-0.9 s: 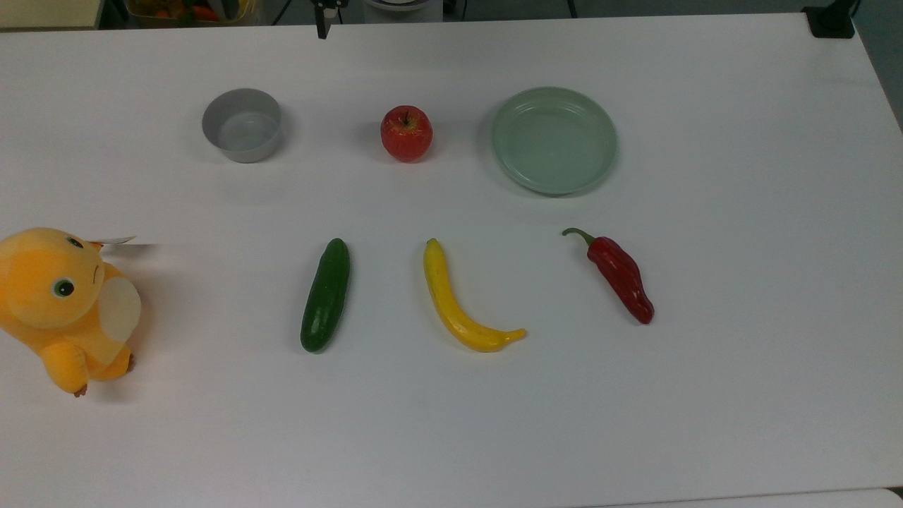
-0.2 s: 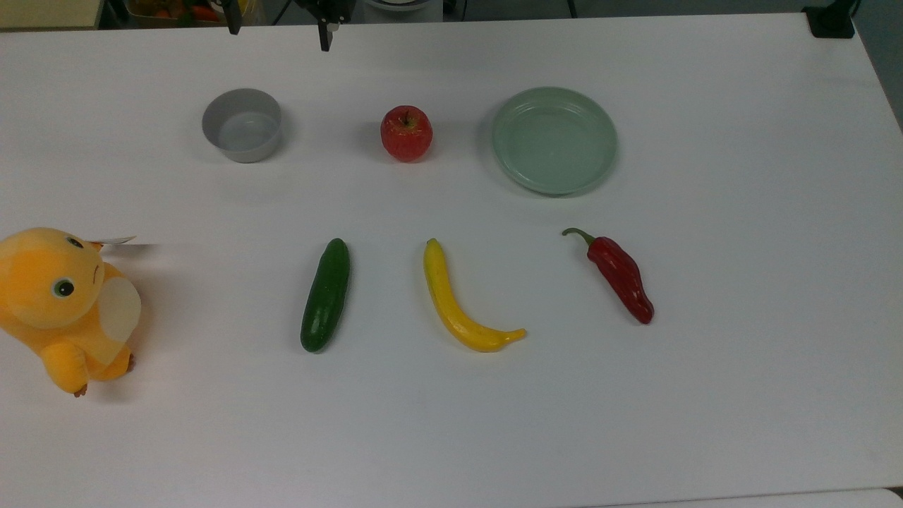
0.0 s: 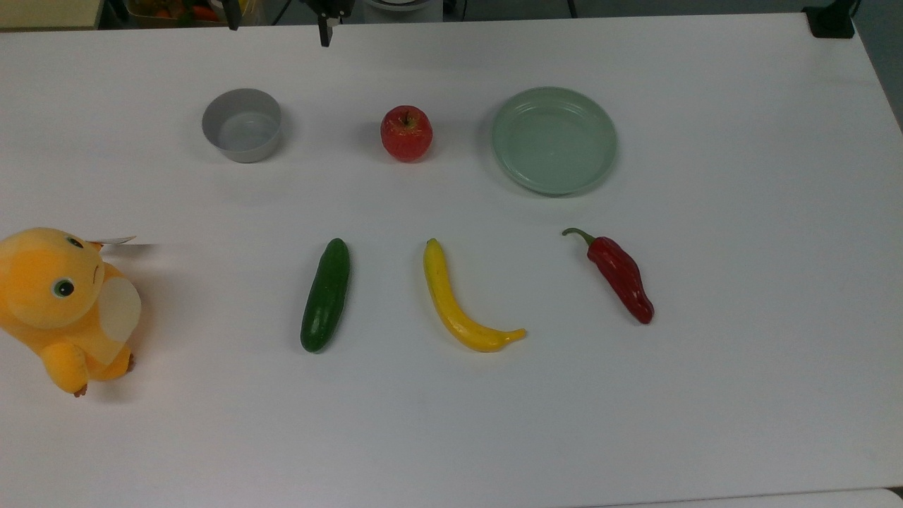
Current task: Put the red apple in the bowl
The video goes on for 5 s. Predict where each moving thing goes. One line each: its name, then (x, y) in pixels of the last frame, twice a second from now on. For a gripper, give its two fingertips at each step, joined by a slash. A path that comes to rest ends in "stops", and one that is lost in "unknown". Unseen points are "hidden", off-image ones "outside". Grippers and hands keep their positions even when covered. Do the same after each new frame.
gripper: (238, 24)/(321, 40) (241, 2)/(322, 15) outside outside (370, 17)/(436, 13) (367, 65)/(429, 61) (368, 87)/(429, 84) (373, 112)/(432, 108) (378, 126)/(435, 121) (390, 130)/(434, 126) (391, 130)/(434, 126)

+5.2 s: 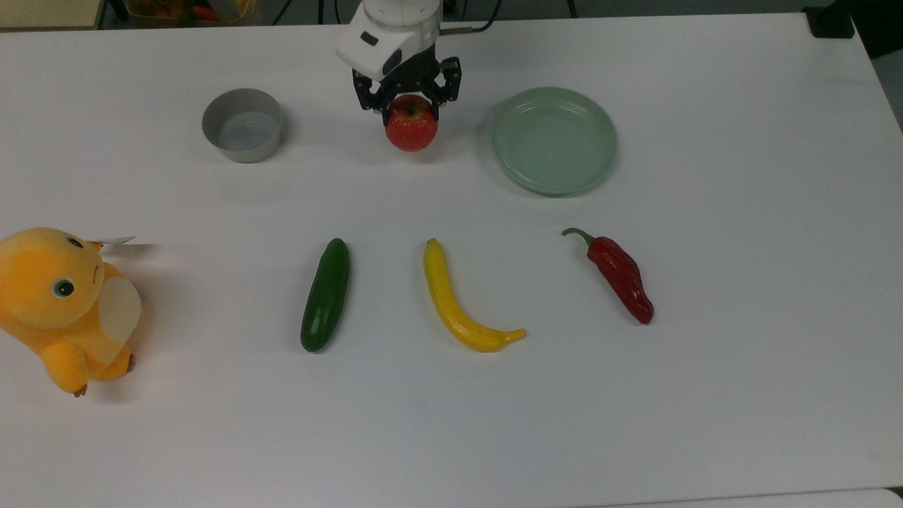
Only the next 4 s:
red apple: (411, 123) (374, 55) (280, 11) (220, 49) (231, 108) (239, 123) stops
gripper: (388, 120)/(432, 115) (348, 51)/(401, 49) (241, 1)/outside (193, 46)/(243, 43) (206, 105)/(252, 102) (215, 121)/(259, 118) (202, 116)/(261, 116) (192, 33)/(266, 42) outside/(345, 3)

